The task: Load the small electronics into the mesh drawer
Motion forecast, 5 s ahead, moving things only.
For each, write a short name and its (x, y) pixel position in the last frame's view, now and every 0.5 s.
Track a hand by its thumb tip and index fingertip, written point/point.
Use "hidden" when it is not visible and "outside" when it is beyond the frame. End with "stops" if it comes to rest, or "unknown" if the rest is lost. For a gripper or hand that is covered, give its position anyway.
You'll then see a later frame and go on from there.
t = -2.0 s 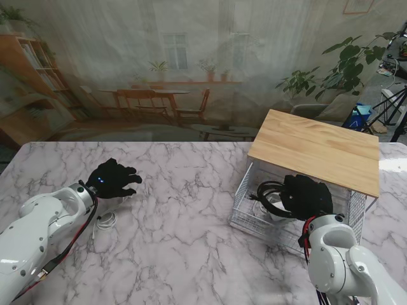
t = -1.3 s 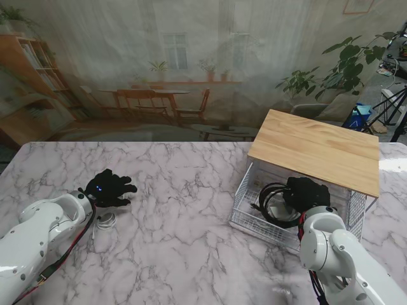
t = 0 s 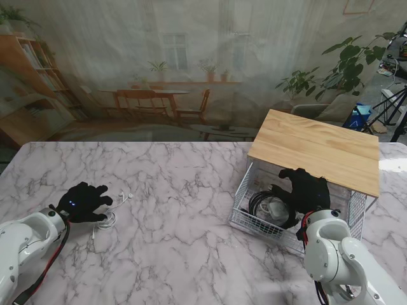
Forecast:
white wired earphones: (109, 217) (109, 217) (109, 213) (107, 214) (107, 216) (116, 209) (136, 191) (157, 173) (183, 168) (203, 165) (213, 161)
left hand: (107, 217)/(112, 203) (105, 230)/(109, 213) (106, 224)/(112, 213) (107, 223)/(112, 214) (109, 220)/(114, 212) (118, 210)/(123, 204) (139, 189)/(144, 183) (160, 168)/(165, 162) (188, 162)/(194, 156) (210, 157)/(215, 151) (221, 152)/(225, 146)
right hand: (271, 187)/(279, 175) (271, 187)/(279, 175) (271, 187)/(279, 175) (271, 187)/(279, 175) (271, 186)/(280, 175) (269, 185)/(278, 173) (262, 183)/(271, 168) (256, 181)/(265, 163) (240, 182)/(252, 156) (223, 185)/(237, 150) (214, 196)/(223, 160)

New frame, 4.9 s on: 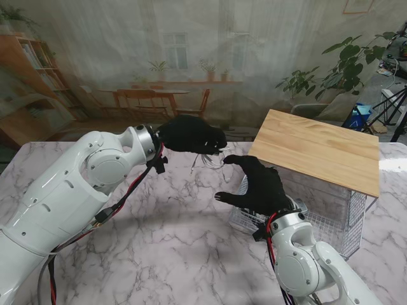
white wired earphones: (212, 161) (215, 161) (217, 163) (219, 165) (222, 171) (237, 171) (272, 173) (287, 192) (299, 194) (304, 197) (302, 204)
left hand: (220, 152)/(225, 146) (223, 152)/(228, 146) (225, 154)/(231, 148) (227, 155)/(234, 151) (217, 153)/(231, 140) (193, 148)/(200, 135) (171, 160)/(171, 153) (166, 171)/(167, 164) (167, 176)/(167, 169) (167, 178)/(167, 171) (167, 179)/(167, 173)
right hand: (215, 196)/(224, 161) (212, 193)/(221, 158) (214, 185)/(222, 161) (216, 177)/(222, 165) (218, 172)/(223, 163) (237, 164)/(239, 160) (272, 166)/(274, 162) (286, 186)/(289, 183) (301, 190)/(303, 186) (307, 193)/(309, 187) (302, 201)/(306, 190)

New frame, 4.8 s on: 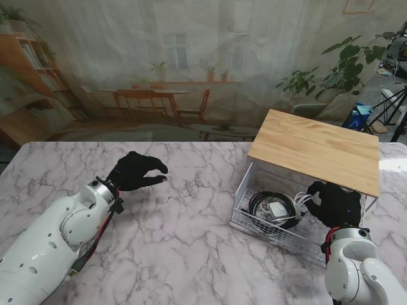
coiled black cable: (272, 209) (272, 209) (272, 209) (272, 209) (272, 209) (272, 209) (272, 209) (273, 208) (275, 204) (277, 198) (280, 191)
white wired earphones: (303, 203) (300, 205) (298, 208) (295, 209) (294, 208) (294, 208) (294, 208) (295, 207) (297, 203) (299, 197) (300, 193)
white wire mesh drawer: (298, 210) (298, 210) (298, 210) (298, 210) (298, 210) (298, 210) (298, 210) (299, 209) (300, 206) (302, 200) (304, 193)
white charger with cord: (276, 209) (276, 209) (276, 209) (276, 209) (276, 209) (276, 209) (276, 209) (277, 208) (279, 204) (281, 197) (283, 190)
right hand: (305, 200)/(307, 193) (297, 201)/(305, 187) (288, 203)/(303, 182) (280, 205)/(295, 179) (264, 221)/(276, 197) (253, 236)/(263, 215) (266, 235)/(261, 218) (272, 232)/(262, 217) (275, 227)/(266, 213) (278, 220)/(270, 205) (280, 211)/(273, 197)

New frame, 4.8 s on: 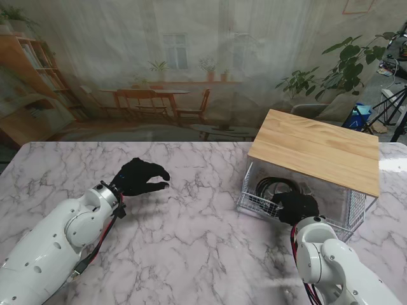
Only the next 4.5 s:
coiled black cable: (279, 194) (282, 187) (284, 178) (285, 175) stops
white wired earphones: (300, 193) hidden hidden hidden hidden hidden hidden (303, 177) stops
white wire mesh drawer: (303, 196) (305, 189) (307, 183) (308, 180) stops
white charger with cord: (282, 193) (285, 186) (287, 178) (287, 175) stops
left hand: (169, 186)/(169, 179) (169, 186)/(169, 180) (170, 186)/(170, 180) (170, 186)/(170, 180) (170, 186)/(170, 180) (170, 186)/(170, 180) (169, 186)/(169, 180) (170, 183)/(172, 172) (172, 179)/(178, 163) (172, 183)/(177, 173)
right hand: (279, 215)/(272, 200) (281, 205)/(275, 192) (284, 198)/(279, 184) (283, 195)/(279, 181) (274, 197)/(276, 178) (261, 200)/(268, 173) (255, 213)/(261, 182) (241, 212)/(246, 181) (219, 186)/(220, 160) (206, 182)/(204, 159)

